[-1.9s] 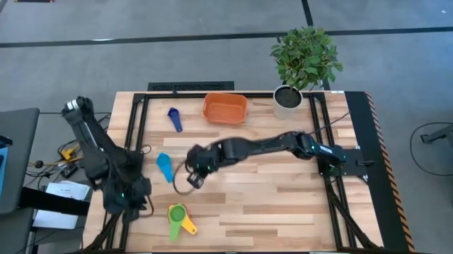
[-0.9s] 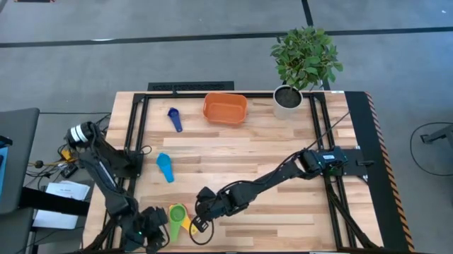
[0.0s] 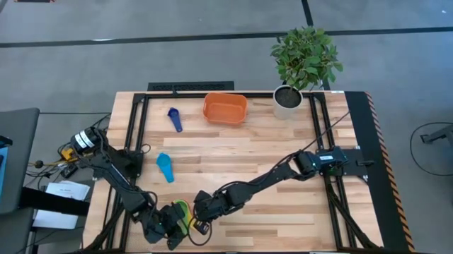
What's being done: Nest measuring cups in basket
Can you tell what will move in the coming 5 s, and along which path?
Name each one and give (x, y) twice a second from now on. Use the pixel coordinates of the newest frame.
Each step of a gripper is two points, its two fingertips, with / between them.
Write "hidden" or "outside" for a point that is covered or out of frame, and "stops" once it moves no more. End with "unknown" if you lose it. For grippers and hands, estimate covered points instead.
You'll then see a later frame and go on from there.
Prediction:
light blue measuring cup: (165, 167) (165, 167) (165, 167) (165, 167) (165, 167) (165, 167) (165, 167) (165, 168) (171, 180) (178, 207) (184, 220)
robot's left gripper: (184, 233)/(185, 237) (187, 231)/(189, 235) (187, 227)/(189, 231) (176, 200)/(179, 203) (168, 164)/(171, 166) (158, 154)/(163, 159) (156, 158)/(160, 161) (161, 158)/(161, 158) (168, 163)/(168, 163) (173, 202)/(173, 202) (177, 210)/(177, 210)
robot's right gripper: (200, 218)/(200, 218) (194, 217)/(194, 217) (195, 217)/(195, 217) (196, 205)/(197, 204) (208, 179)/(209, 177) (216, 162)/(218, 159) (216, 152)/(218, 149) (217, 150)/(219, 147) (231, 151)/(232, 148) (229, 140)/(230, 137) (230, 144)/(231, 141)

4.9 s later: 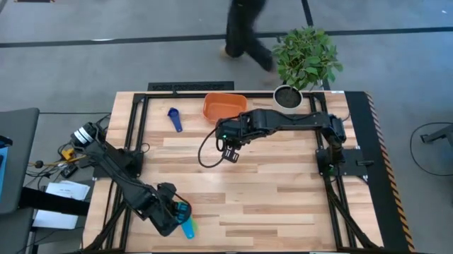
light blue measuring cup: (185, 220) (182, 218) (182, 217) (181, 216) (181, 216) (184, 215) (186, 214) stops
robot's left gripper: (177, 211)/(177, 211) (172, 208)/(175, 208) (168, 216)/(173, 217) (167, 236)/(169, 238) (173, 244)/(175, 245) (185, 229)/(186, 230) (188, 231)/(190, 232) (186, 224)/(188, 225) stops
robot's right gripper: (229, 142)/(230, 139) (231, 146)/(232, 143) (232, 146)/(233, 143) (233, 177)/(233, 175) (233, 198)/(233, 197) (222, 201)/(223, 200) (216, 205)/(216, 204) (206, 208)/(207, 207) (200, 211)/(200, 211) (200, 214)/(200, 214) (204, 208)/(204, 208)

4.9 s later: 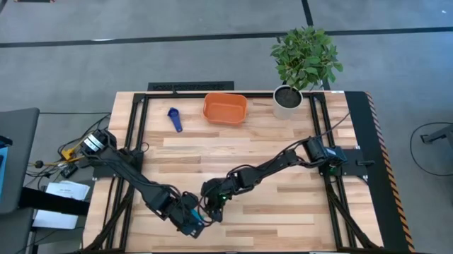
dark blue measuring cup: (175, 119) (175, 119) (175, 119) (175, 119) (175, 118) (174, 118) (176, 124) (183, 153) (191, 183) (195, 208) (187, 215)
robot's left gripper: (191, 225)/(192, 226) (183, 195)/(184, 196) (174, 149)/(174, 149) (164, 116)/(169, 117) (167, 112)/(172, 113) (171, 112)/(173, 112) (165, 112)/(165, 112) (174, 143)/(174, 143) (189, 172)/(189, 172) (184, 202)/(184, 202) (175, 204)/(175, 204)
robot's right gripper: (203, 212)/(204, 211) (205, 183)/(205, 182) (232, 142)/(233, 140) (234, 125)/(235, 124) (236, 118)/(238, 117) (239, 111)/(240, 111) (238, 115)/(239, 114) (240, 142)/(241, 140) (240, 153)/(240, 151) (237, 150)/(238, 148) (237, 150)/(238, 148)

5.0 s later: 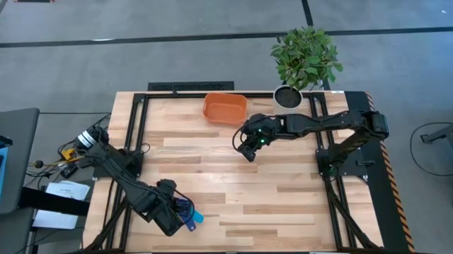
robot's left gripper: (175, 204)/(175, 204) (176, 203)/(176, 203) (176, 208)/(178, 208) (174, 207)/(180, 207) (167, 224)/(170, 225) (178, 241)/(178, 241) (186, 229)/(186, 229) (193, 225)/(193, 225) (193, 230)/(193, 230) (187, 228)/(187, 228) (184, 222)/(184, 222)
robot's right gripper: (237, 150)/(238, 148) (237, 150)/(238, 148) (237, 150)/(238, 148) (237, 150)/(238, 148) (230, 167)/(230, 166) (217, 204)/(217, 202) (204, 216)/(204, 214) (202, 219)/(202, 217) (203, 214)/(203, 212) (200, 203)/(200, 197) (198, 217)/(197, 208)

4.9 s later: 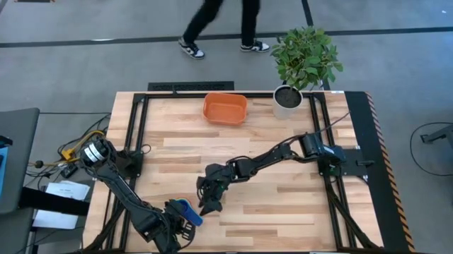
green measuring cup: (186, 211) (186, 208) (188, 205) (188, 205) (188, 203) (186, 197) (183, 172) (194, 152) (213, 132) (224, 123) (225, 124)
yellow measuring cup: (186, 210) (186, 207) (188, 204) (188, 204) (188, 203) (187, 197) (184, 172) (195, 152) (214, 132) (225, 123) (226, 124)
orange measuring cup: (185, 210) (186, 206) (188, 202) (188, 202) (188, 201) (188, 195) (184, 171) (196, 151) (215, 132) (226, 123) (226, 124)
light blue measuring cup: (186, 212) (186, 209) (188, 205) (188, 205) (187, 204) (186, 198) (182, 172) (194, 152) (212, 132) (224, 123) (224, 124)
dark blue measuring cup: (186, 212) (186, 209) (188, 205) (188, 205) (187, 204) (186, 198) (182, 172) (194, 152) (212, 132) (224, 123) (224, 124)
robot's left gripper: (184, 223)/(184, 223) (183, 217)/(183, 217) (189, 213)/(189, 213) (189, 215)/(189, 215) (188, 213)/(188, 213) (186, 211)/(186, 211) (171, 184)/(171, 184) (160, 165)/(160, 165) (160, 156)/(160, 156) (168, 154)/(168, 154) (172, 150)/(172, 150)
robot's right gripper: (200, 215)/(199, 207) (196, 219)/(196, 212) (194, 220)/(195, 212) (194, 217)/(195, 212) (195, 217)/(196, 214) (193, 211)/(193, 209) (186, 181)/(185, 181) (189, 164)/(189, 164) (209, 141)/(210, 141) (219, 133)/(220, 133) (220, 135)/(220, 134)

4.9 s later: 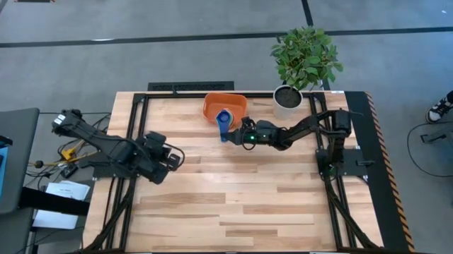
green measuring cup: (224, 123) (226, 127) (228, 132) (232, 140) (229, 136) (223, 134) (218, 137) (217, 129) (215, 120) (215, 112) (220, 109)
yellow measuring cup: (225, 123) (227, 128) (230, 133) (233, 141) (230, 136) (224, 134) (220, 137) (218, 129) (216, 120) (216, 112) (221, 109)
orange measuring cup: (226, 123) (228, 128) (231, 133) (235, 141) (232, 136) (226, 134) (221, 137) (219, 129) (217, 120) (217, 112) (222, 109)
light blue measuring cup: (224, 123) (225, 128) (227, 132) (230, 140) (227, 136) (221, 134) (217, 137) (216, 129) (214, 120) (214, 113) (220, 109)
dark blue measuring cup: (224, 123) (225, 128) (227, 132) (230, 140) (226, 136) (220, 134) (216, 138) (215, 129) (214, 120) (214, 112) (219, 109)
robot's left gripper: (172, 149)/(172, 149) (169, 138)/(169, 138) (175, 126)/(175, 126) (185, 133)/(185, 133) (182, 133)/(182, 133) (174, 127)/(174, 127) (177, 124)/(177, 124) (180, 124)/(180, 124) (172, 126)/(172, 126) (166, 125)/(166, 125) (163, 126)/(163, 126)
robot's right gripper: (220, 134)/(220, 134) (222, 126)/(223, 126) (217, 136)/(219, 136) (222, 149)/(223, 149) (220, 145)/(222, 145) (214, 134)/(216, 134) (210, 153)/(211, 153) (208, 148)/(209, 149) (211, 129)/(212, 130) (206, 119)/(206, 120) (213, 107)/(214, 109)

